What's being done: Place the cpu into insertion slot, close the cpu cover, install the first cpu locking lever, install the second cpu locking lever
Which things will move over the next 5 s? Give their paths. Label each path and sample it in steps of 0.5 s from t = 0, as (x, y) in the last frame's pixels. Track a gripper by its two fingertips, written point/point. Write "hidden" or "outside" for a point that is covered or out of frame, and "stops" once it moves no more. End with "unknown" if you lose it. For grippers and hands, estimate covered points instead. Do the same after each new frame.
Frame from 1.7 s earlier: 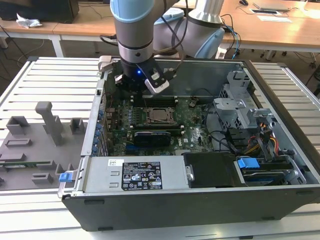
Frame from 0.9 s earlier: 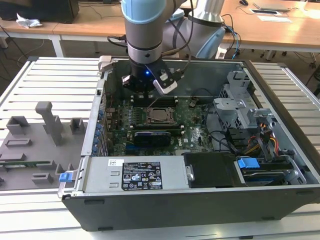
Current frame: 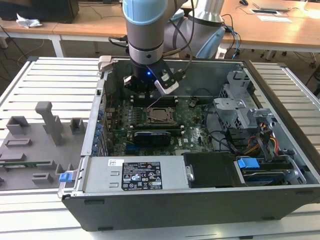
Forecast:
gripper: (147, 98)/(147, 98) (152, 99)/(151, 99) (154, 99)/(154, 99) (155, 100)/(155, 100) (156, 101)/(155, 101) (158, 101)/(158, 101) (161, 103)/(161, 103) (162, 104)/(161, 104) (161, 103)/(161, 103) (162, 104)/(162, 104) (162, 106)/(162, 106)

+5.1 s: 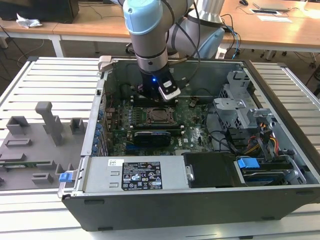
gripper: (163, 106)/(162, 106) (163, 108)/(163, 108) (163, 107)/(163, 107) (164, 107)/(163, 107) (164, 107)/(164, 107) (165, 105)/(165, 105) (164, 105)/(164, 105) (159, 106)/(159, 106) (156, 107)/(156, 107) stops

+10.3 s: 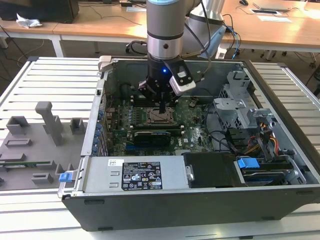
gripper: (163, 112)/(162, 112) (163, 116)/(163, 116) (163, 118)/(163, 118) (163, 118)/(163, 118) (163, 120)/(163, 120) (161, 120)/(160, 120) (158, 120)/(158, 120) (157, 122)/(157, 122) (156, 123)/(156, 123) (154, 124)/(154, 124) (151, 124)/(150, 124)

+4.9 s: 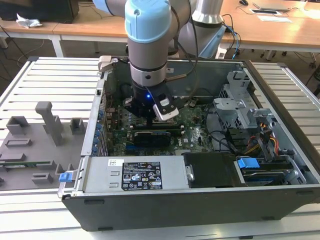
gripper: (151, 124)/(151, 124) (149, 125)/(148, 125) (148, 124)/(148, 124) (147, 125)/(147, 125) (146, 125)/(146, 125) (146, 126)/(146, 126) (146, 123)/(146, 123) (147, 120)/(147, 120) (150, 121)/(150, 121) (155, 121)/(155, 121) (157, 118)/(157, 118)

